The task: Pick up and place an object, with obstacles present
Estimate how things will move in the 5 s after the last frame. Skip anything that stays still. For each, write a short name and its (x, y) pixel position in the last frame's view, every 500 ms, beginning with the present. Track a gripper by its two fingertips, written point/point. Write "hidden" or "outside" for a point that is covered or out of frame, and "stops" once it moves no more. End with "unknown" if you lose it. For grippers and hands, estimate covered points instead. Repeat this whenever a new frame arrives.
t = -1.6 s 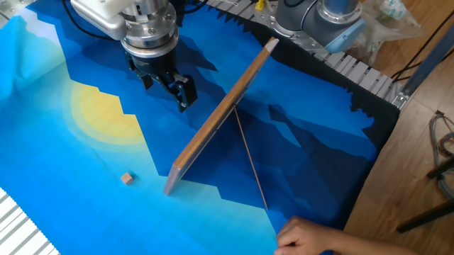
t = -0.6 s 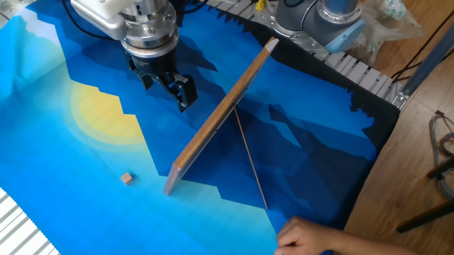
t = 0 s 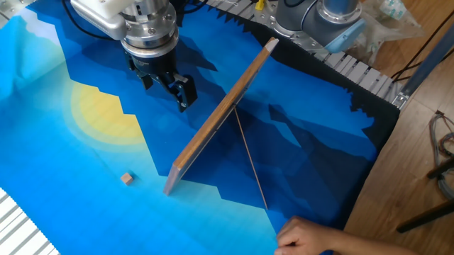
gripper: (183, 106)/(152, 85) (160, 105)/(159, 105) (152, 110)/(152, 110) stops

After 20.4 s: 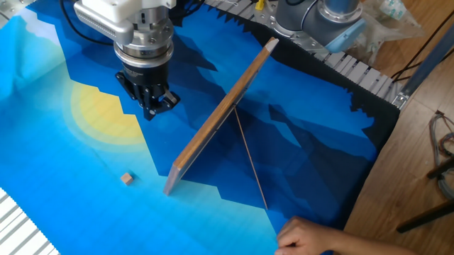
gripper: (151, 115)/(151, 115) (151, 115)/(151, 115) (151, 116)/(151, 116) (151, 116)/(150, 116) (151, 116)/(151, 116) (152, 117)/(151, 116) (153, 116)/(153, 116) (159, 117)/(153, 113) (161, 121)/(149, 114) (152, 130)/(138, 123) (142, 145)/(128, 138)

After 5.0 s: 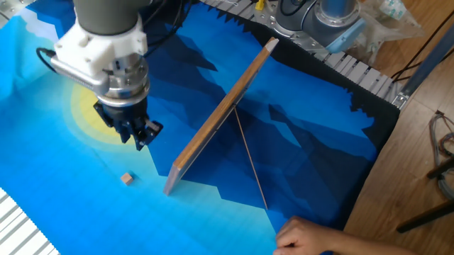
gripper: (142, 146)/(128, 138) (141, 148)/(128, 141) (138, 149)/(124, 141) (135, 164)/(121, 158) (136, 175)/(125, 171) (139, 178)/(127, 174) (138, 170)/(126, 165) (136, 176)/(122, 169) (135, 180)/(121, 173) (133, 180)/(123, 176) (129, 177)/(126, 176)

